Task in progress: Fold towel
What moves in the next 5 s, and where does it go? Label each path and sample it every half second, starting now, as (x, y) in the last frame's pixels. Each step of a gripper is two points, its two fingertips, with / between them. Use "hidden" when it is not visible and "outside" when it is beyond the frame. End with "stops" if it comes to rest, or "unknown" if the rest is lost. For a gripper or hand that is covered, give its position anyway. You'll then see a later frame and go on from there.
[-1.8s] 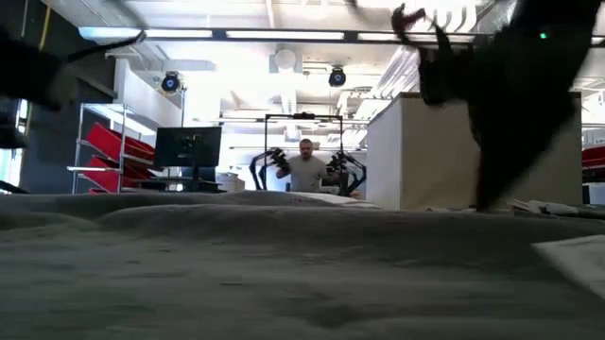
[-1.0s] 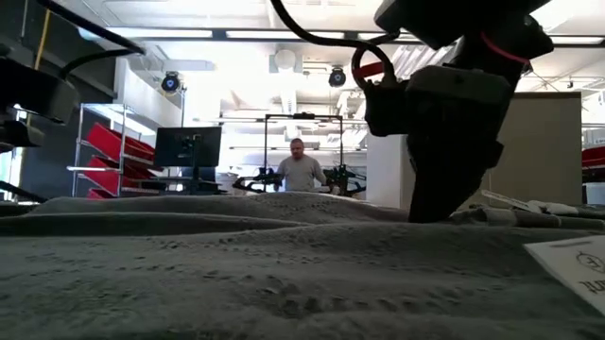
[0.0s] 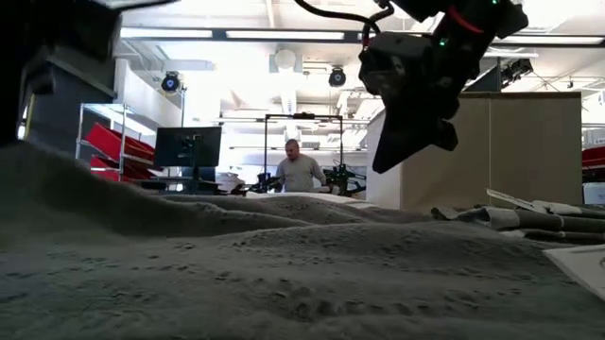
dark gray towel: (284, 262) (287, 265) (290, 268) (293, 271) (294, 271) stops
left gripper: (2, 151)/(11, 148) (16, 151)/(25, 148) (31, 150)/(38, 148) (73, 141)/(78, 139) (109, 191)/(115, 189) (89, 202)/(95, 200) (78, 188)/(83, 186) outside outside outside (101, 177)/(108, 176)
right gripper: (379, 173)/(373, 169) (380, 171)/(374, 167) (380, 169)/(374, 165) (376, 167)/(370, 163) (376, 209)/(370, 205) (420, 214)/(415, 211) (435, 187)/(427, 183) (492, 244)/(480, 240) (464, 220)/(455, 217) (437, 196)/(429, 193) (408, 192)/(398, 189)

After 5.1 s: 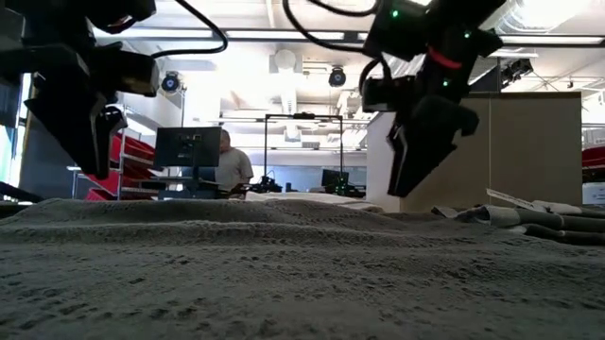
dark gray towel: (298, 273) (298, 273) (298, 273) (300, 272) (302, 270) (280, 207) (298, 187) (319, 208) (307, 247) (307, 247) (279, 239)
left gripper: (98, 179)/(106, 178) (88, 182)/(95, 180) (90, 194)/(98, 193) (74, 201)/(82, 200) (59, 209)/(66, 207) (95, 137)/(101, 133) (41, 133)/(48, 128) (0, 146)/(6, 140) outside (26, 167)/(47, 164) (0, 208)/(8, 204)
right gripper: (402, 197)/(389, 194) (412, 228)/(404, 222) (412, 228)/(405, 224) (413, 215)/(405, 212) (413, 203)/(406, 200) (410, 135)/(404, 131) (484, 87)/(475, 82) (545, 50)/(533, 44) outside outside (457, 223)/(447, 219)

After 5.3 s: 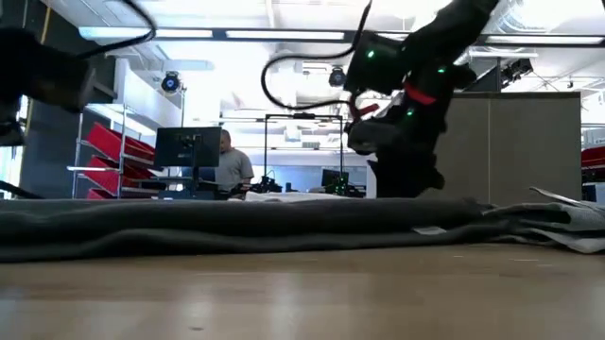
dark gray towel: (236, 227) (227, 227) (227, 227) (227, 227) (239, 219) (260, 193) (254, 180) (236, 190) (223, 209) (217, 217) (205, 219)
left gripper: outside outside outside outside outside (87, 210)/(95, 206) (104, 202)/(114, 196) (111, 179)/(121, 172) (103, 150)/(112, 145) (118, 175)/(127, 170) (112, 206)/(122, 201)
right gripper: (393, 217)/(387, 213) (392, 155)/(387, 152) (406, 191)/(394, 185) (420, 228)/(401, 218) (396, 179)/(387, 176) (302, 127)/(296, 122) (216, 111)/(211, 104) (202, 86)/(204, 93) (224, 37)/(238, 72) (278, 109)/(283, 124) (323, 198)/(316, 192)

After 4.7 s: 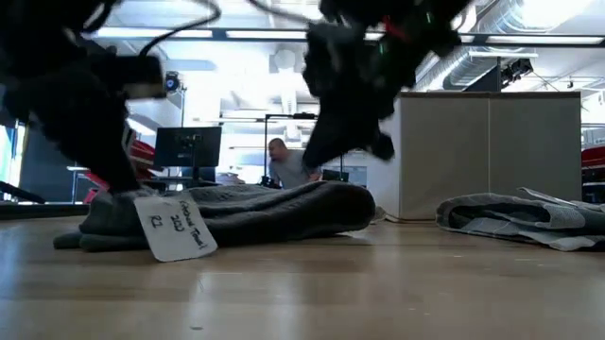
dark gray towel: (217, 217) (197, 220) (189, 221) (171, 221) (94, 218) (68, 213) (59, 213) stops
white towel: hidden (301, 208) (301, 208) (301, 208) (301, 208) (301, 208) (301, 208) (301, 208) (299, 211) (296, 218) (293, 220)
left gripper: (130, 199)/(140, 195) (99, 210)/(110, 206) (145, 189)/(153, 186) (151, 195)/(160, 192) (14, 215)/(26, 210) outside outside (0, 134)/(11, 130) (0, 130)/(11, 127) (0, 130)/(11, 127) outside
right gripper: (309, 170)/(303, 164) (333, 216)/(325, 210) (346, 121)/(340, 116) (375, 64)/(369, 59) (378, 69)/(373, 63) (377, 68)/(371, 63) (348, 96)/(342, 91) (314, 162)/(309, 158) (319, 206)/(314, 203) (330, 215)/(323, 213) outside

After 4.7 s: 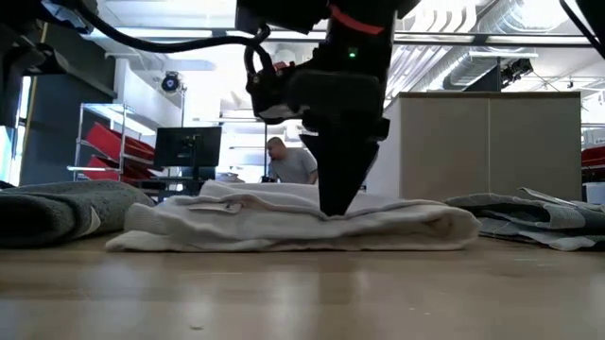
left gripper: (0, 130)/(11, 127) outside outside (138, 61)/(141, 54) (132, 26)/(136, 22) (132, 17)/(135, 11) (123, 25)/(126, 18) (120, 46)/(122, 39) (121, 60)/(123, 52) stops
right gripper: (337, 218)/(327, 215) outside outside (468, 51)/(467, 44) outside (531, 6)/(529, 0) (540, 12)/(538, 6) (543, 33)/(541, 26) (541, 45)/(539, 38) stops

